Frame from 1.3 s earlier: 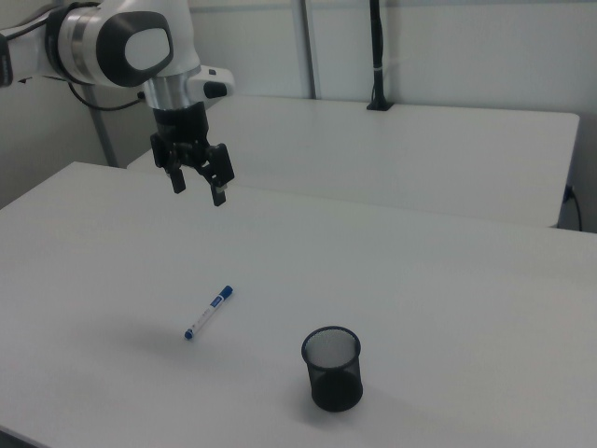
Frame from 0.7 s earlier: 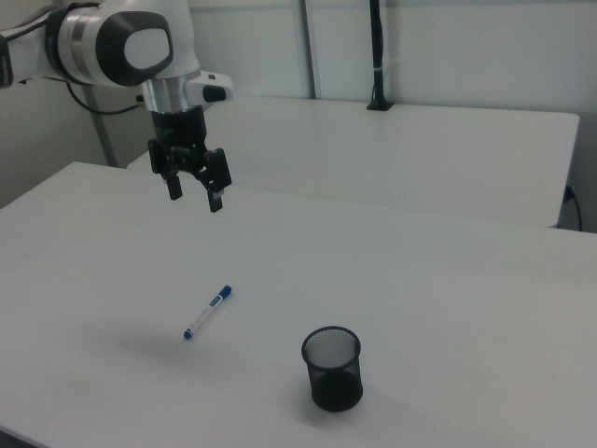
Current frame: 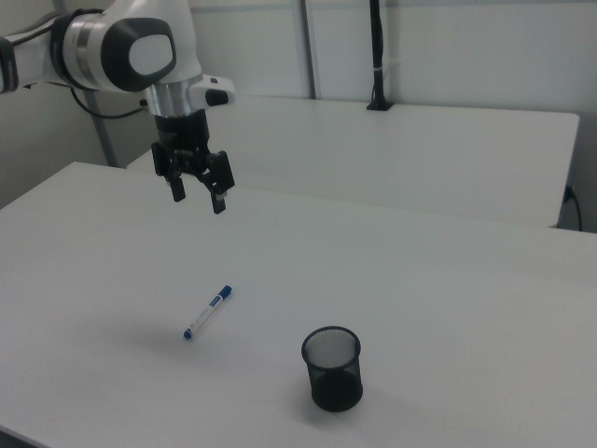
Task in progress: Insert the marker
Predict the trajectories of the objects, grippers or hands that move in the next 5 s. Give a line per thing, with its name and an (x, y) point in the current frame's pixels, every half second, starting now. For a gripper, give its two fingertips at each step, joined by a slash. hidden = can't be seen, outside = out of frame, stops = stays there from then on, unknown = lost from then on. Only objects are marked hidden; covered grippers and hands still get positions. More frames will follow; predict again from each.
blue and white marker: (208, 313) (208, 313) (208, 313) (207, 312) (206, 312) (202, 295) (199, 272) (244, 281) (304, 299) (336, 315) (362, 329)
gripper: (219, 211)/(183, 200) (229, 234)/(193, 225) (222, 278)/(188, 270) (230, 297)/(202, 291) (227, 299)/(212, 296) (223, 295)/(217, 293) (219, 260)/(212, 258) (257, 250)/(249, 249) (325, 274)/(316, 273) (374, 304)/(366, 302) (387, 304)/(378, 301)

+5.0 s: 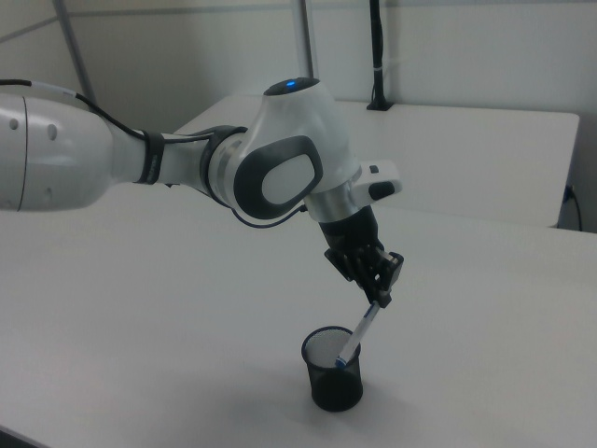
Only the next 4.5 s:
blue and white marker: (362, 329) (353, 328) (344, 327) (344, 319) (346, 309) (342, 323) (338, 340) (337, 346) stops
gripper: (387, 304)/(378, 301) (379, 309)/(371, 306) (366, 309)/(358, 307) (372, 300)/(364, 297) (370, 287)/(363, 284) (373, 287)/(365, 284) (374, 297)/(358, 291) (380, 297)/(349, 285) (343, 262)/(305, 249) (261, 225)/(224, 216)

